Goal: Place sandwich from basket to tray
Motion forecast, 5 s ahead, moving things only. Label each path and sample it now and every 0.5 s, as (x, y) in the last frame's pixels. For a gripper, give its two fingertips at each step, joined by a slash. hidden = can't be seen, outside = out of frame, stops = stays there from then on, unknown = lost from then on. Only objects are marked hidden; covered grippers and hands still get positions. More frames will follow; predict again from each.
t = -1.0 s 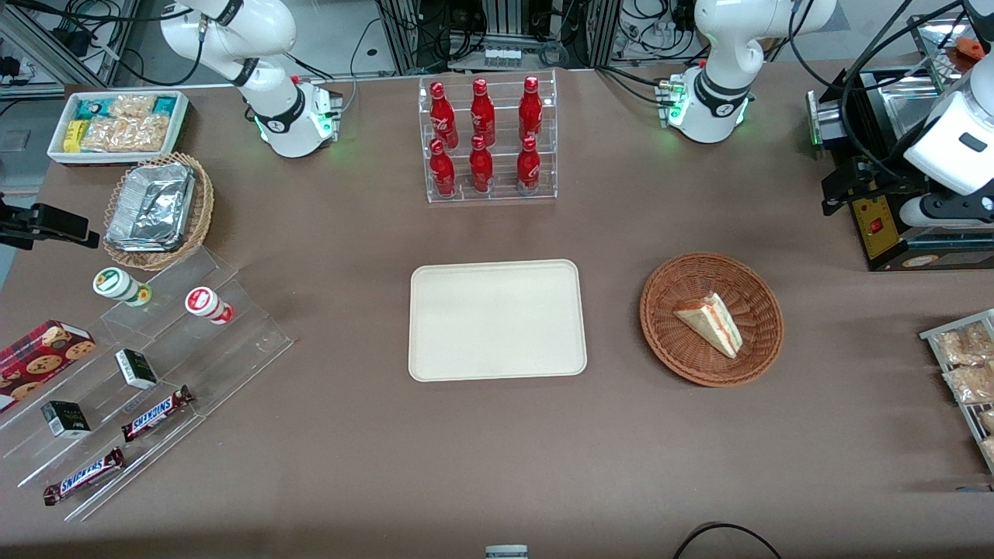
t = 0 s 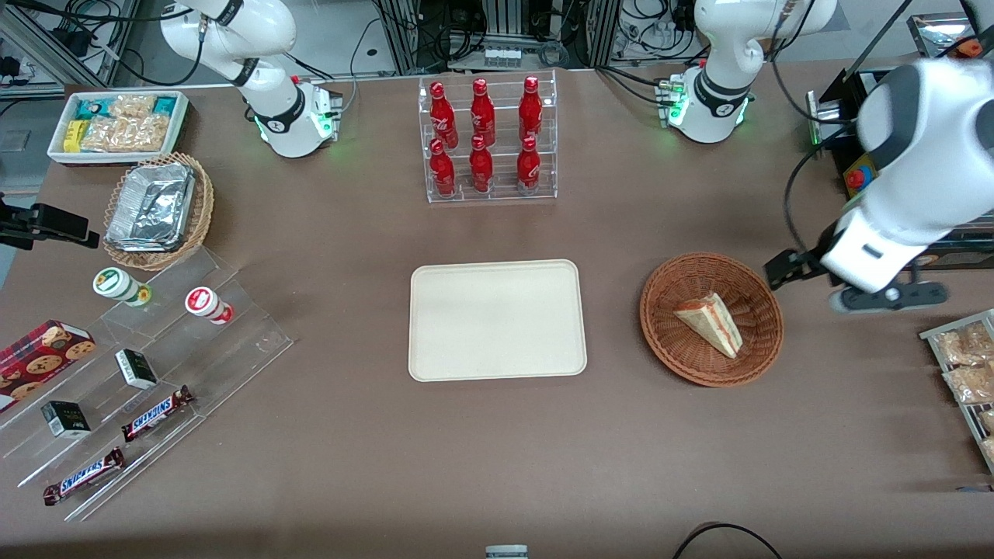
triangular sandwich: (711, 325) (711, 325) (711, 325) (711, 325) (699, 321) (662, 308) (575, 315) (521, 321) (500, 323) stops
gripper: (773, 286)/(829, 281) (724, 311)/(764, 292) (691, 315)/(723, 291) (690, 320)/(721, 297) (699, 318)/(714, 308) (679, 286)/(687, 282) (561, 282)/(569, 280) (512, 293)/(520, 292) (495, 300)/(503, 300) (493, 303)/(503, 303) (478, 300)/(518, 300)

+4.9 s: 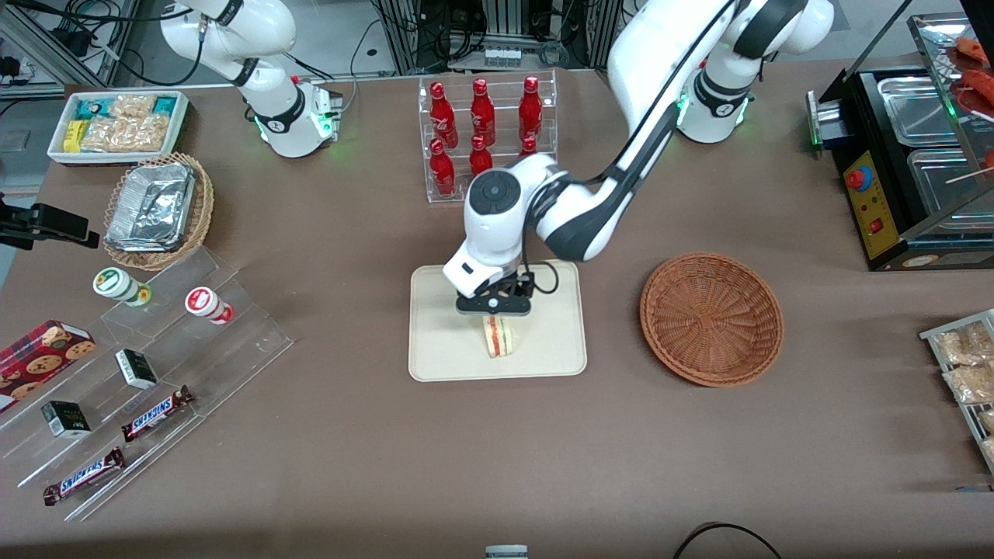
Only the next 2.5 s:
gripper: (476, 302)/(512, 303) (539, 287)/(591, 276) (666, 256)/(725, 243) (783, 235)/(848, 231) (809, 233)/(875, 231) (843, 235)/(909, 231)

